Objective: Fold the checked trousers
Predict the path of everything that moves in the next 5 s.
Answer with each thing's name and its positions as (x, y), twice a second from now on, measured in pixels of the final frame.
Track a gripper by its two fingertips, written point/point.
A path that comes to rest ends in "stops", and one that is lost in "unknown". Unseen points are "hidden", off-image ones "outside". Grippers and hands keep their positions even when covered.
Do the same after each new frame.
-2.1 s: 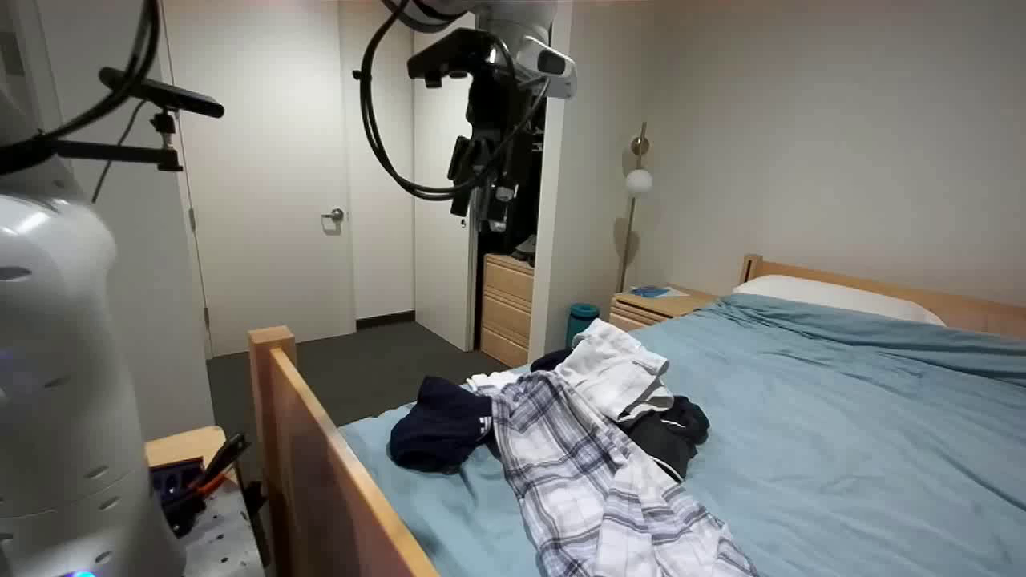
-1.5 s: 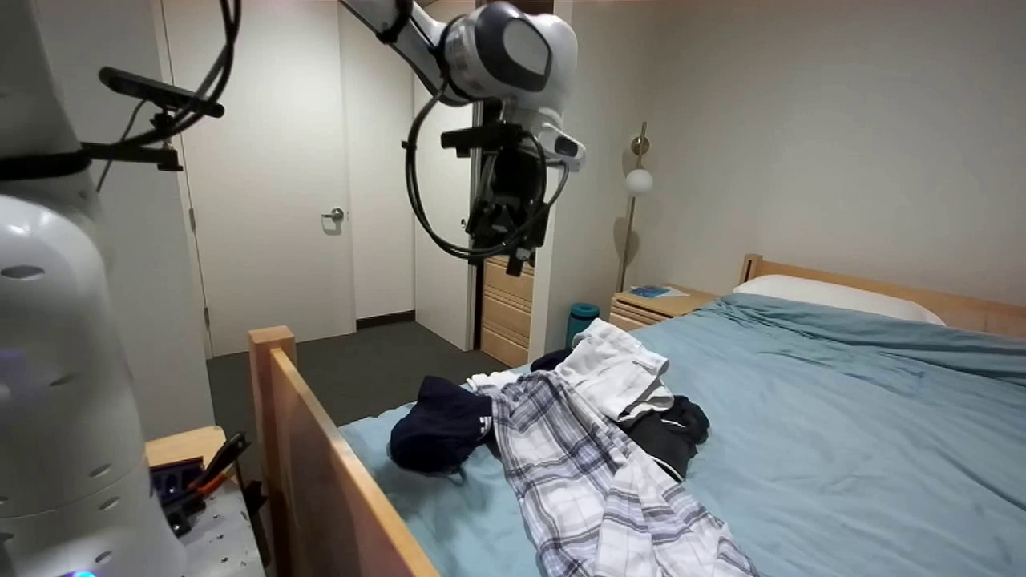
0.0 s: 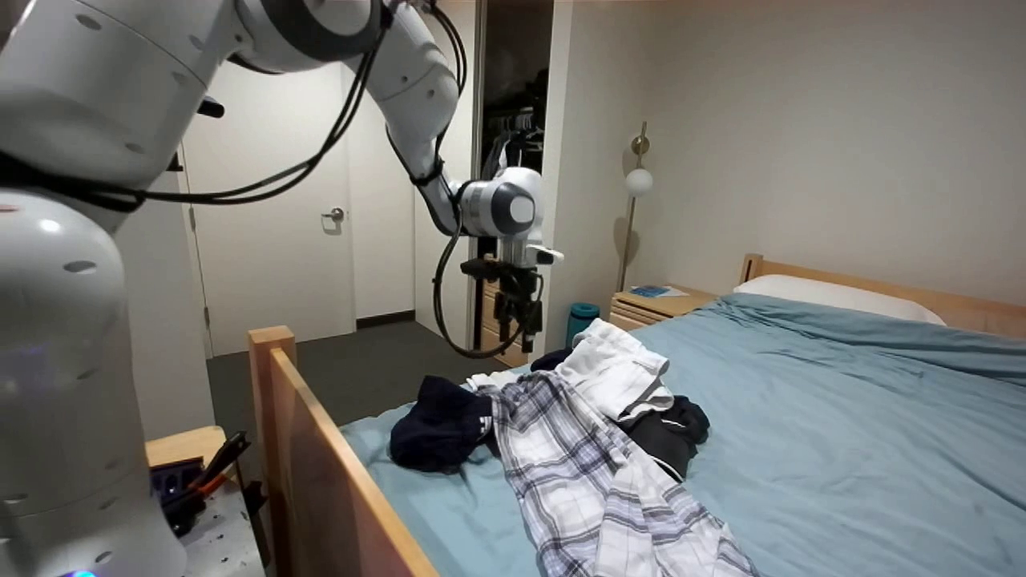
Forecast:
gripper: (527, 350)/(506, 341) (541, 362)/(519, 358) (536, 359)/(516, 355) (510, 348)/(499, 349) (527, 366)/(512, 366) (527, 364)/(510, 356) (507, 376)/(491, 363) (502, 378)/(488, 366) (503, 395)/(493, 384) (501, 392)/(496, 388) (500, 385)/(499, 383)

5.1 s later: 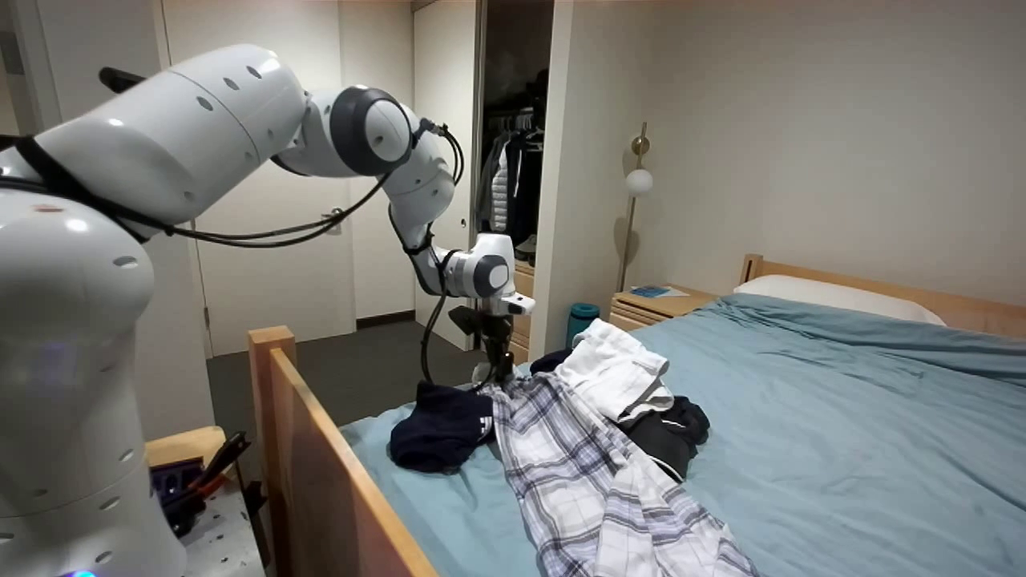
checked trousers: (603, 484) (601, 481) (600, 480) (601, 482) (601, 483) (602, 485) (603, 490) (605, 493) (607, 498) (610, 505) (616, 512)
gripper: (500, 383)/(499, 381) (505, 367)/(504, 365) (512, 364)/(509, 362) (506, 359)/(502, 357) (501, 358)/(498, 356) (510, 361)/(507, 359) (523, 367)/(522, 365) (525, 371)/(523, 369) (559, 388)/(558, 385) (593, 438)/(593, 435) (607, 454)/(608, 450)

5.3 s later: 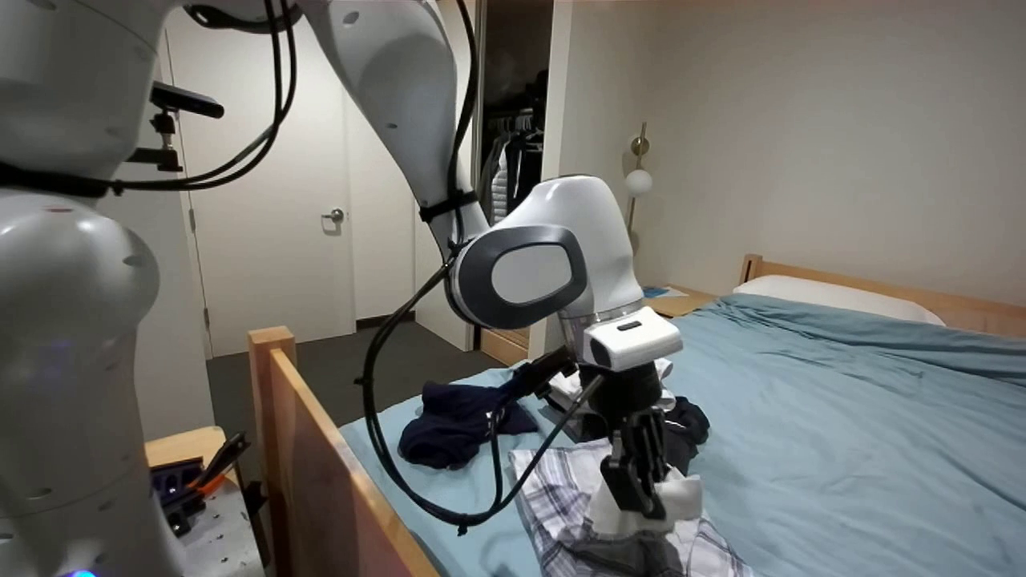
gripper: (655, 519)/(657, 514) outside outside/(758, 557) (663, 477)/(685, 439) (546, 422)/(573, 404) (528, 446)/(552, 446) (553, 448)/(565, 451) (554, 447)/(562, 454) (550, 468)/(555, 469) (553, 471)/(557, 474) (548, 472)/(556, 478)

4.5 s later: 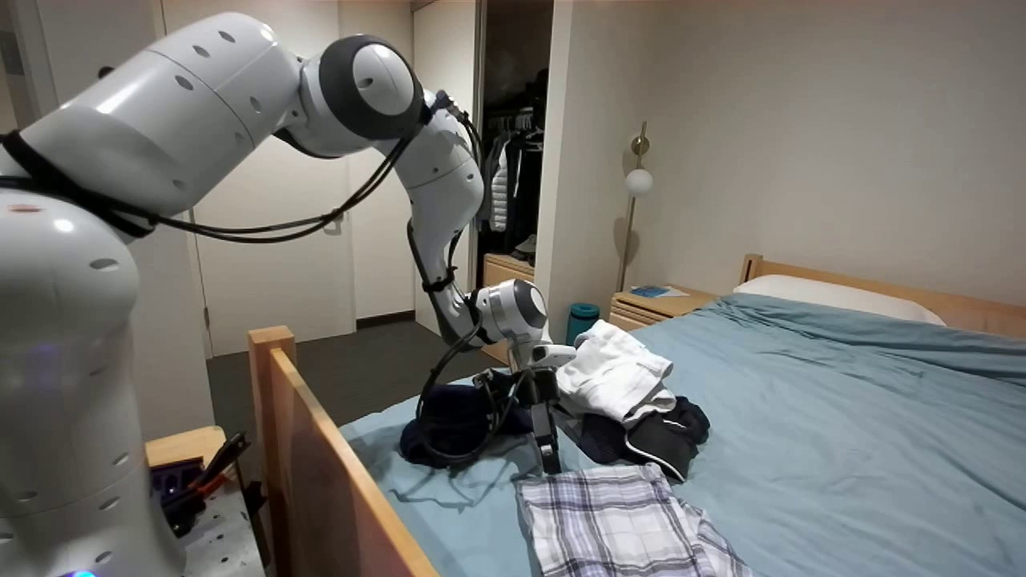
checked trousers: (622, 529) (622, 529) (622, 529) (622, 529) (622, 529) (622, 529) (625, 529) (626, 517) (628, 505) stops
gripper: (553, 471)/(557, 473) (549, 472)/(556, 478) (541, 471)/(553, 481) (536, 470)/(550, 481) (534, 500)/(550, 510) (539, 515)/(551, 519) (547, 517)/(551, 518) (569, 482)/(571, 482) (581, 433)/(582, 432) (564, 395)/(564, 393) (538, 481)/(541, 478)

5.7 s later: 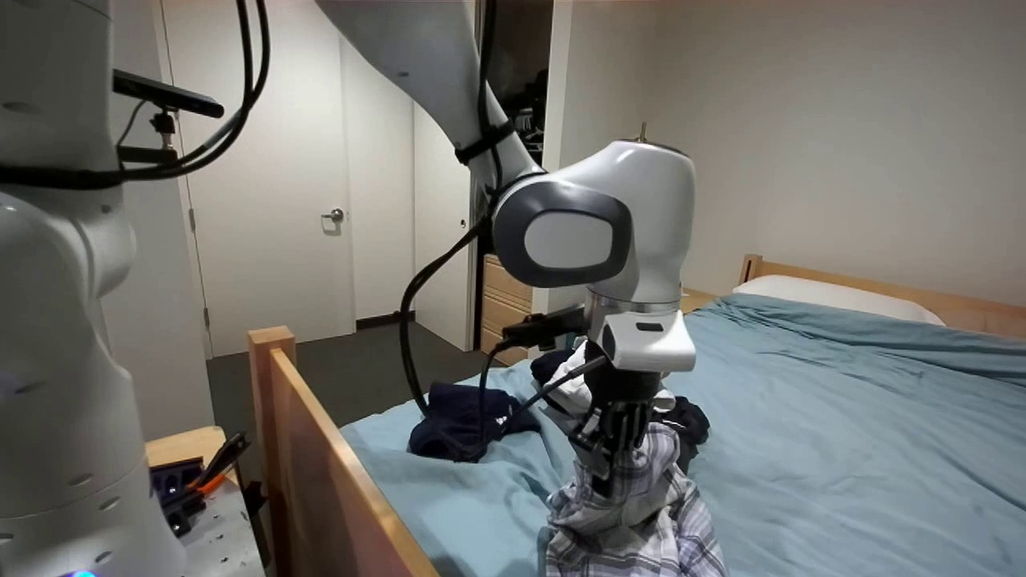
checked trousers: (632, 513) (631, 528) (631, 534) (631, 531) (630, 525) stops
gripper: (603, 492)/(608, 487) (554, 571)/(562, 567) outside outside/(644, 563) (594, 516)/(634, 488) (585, 514)/(632, 495) (579, 541)/(608, 533) outside (560, 563)/(588, 562) (545, 401)/(593, 403) (559, 405)/(601, 404)

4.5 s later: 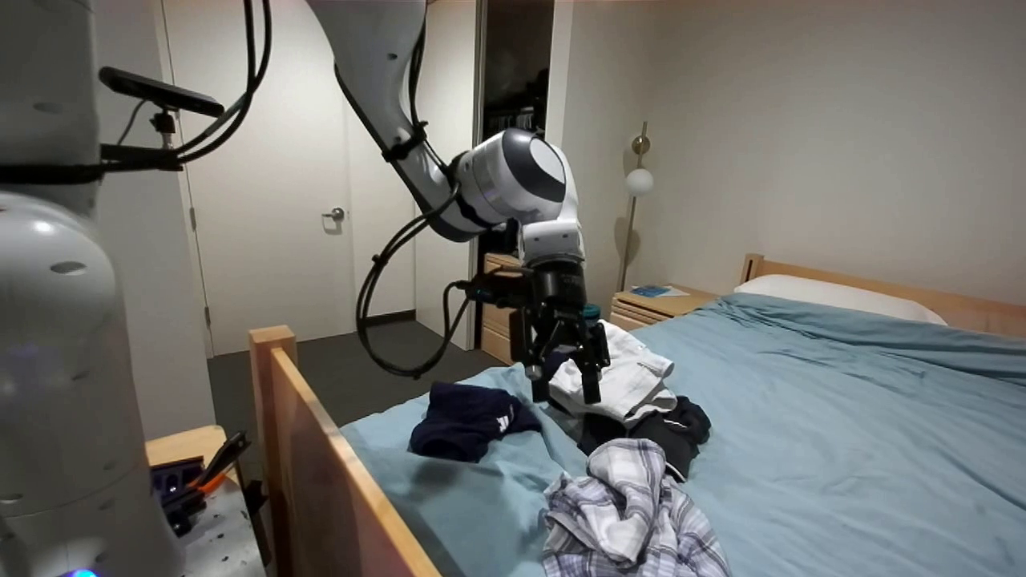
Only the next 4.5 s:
gripper: (547, 405)/(594, 406) (557, 406)/(600, 405) (586, 401)/(601, 392) (585, 402)/(602, 393) (580, 402)/(599, 391) (583, 404)/(602, 394) (639, 436)/(651, 418) (648, 445)/(655, 425) (646, 440)/(645, 427) (653, 453)/(650, 440)

